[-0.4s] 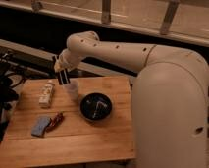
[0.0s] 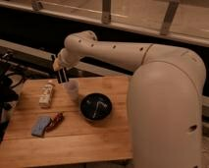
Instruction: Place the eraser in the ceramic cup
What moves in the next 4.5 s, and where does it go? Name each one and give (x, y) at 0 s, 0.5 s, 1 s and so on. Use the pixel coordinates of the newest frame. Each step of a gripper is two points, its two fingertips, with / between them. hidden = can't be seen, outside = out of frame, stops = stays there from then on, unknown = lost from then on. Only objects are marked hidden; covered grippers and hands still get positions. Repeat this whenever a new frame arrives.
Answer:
black eraser with white stripes: (60, 69) (61, 68) (62, 68) (64, 67) (68, 71) (71, 74) (72, 77) (72, 78) (72, 80) (71, 81)
robot's right gripper: (59, 70)/(61, 70) (62, 67)/(63, 67) (61, 69)/(63, 69) (63, 69)/(64, 69) (67, 72)/(69, 72) (70, 74)/(71, 74) (71, 76)/(74, 76) (65, 75)/(78, 77) (59, 74)/(83, 77) (58, 74)/(82, 77)

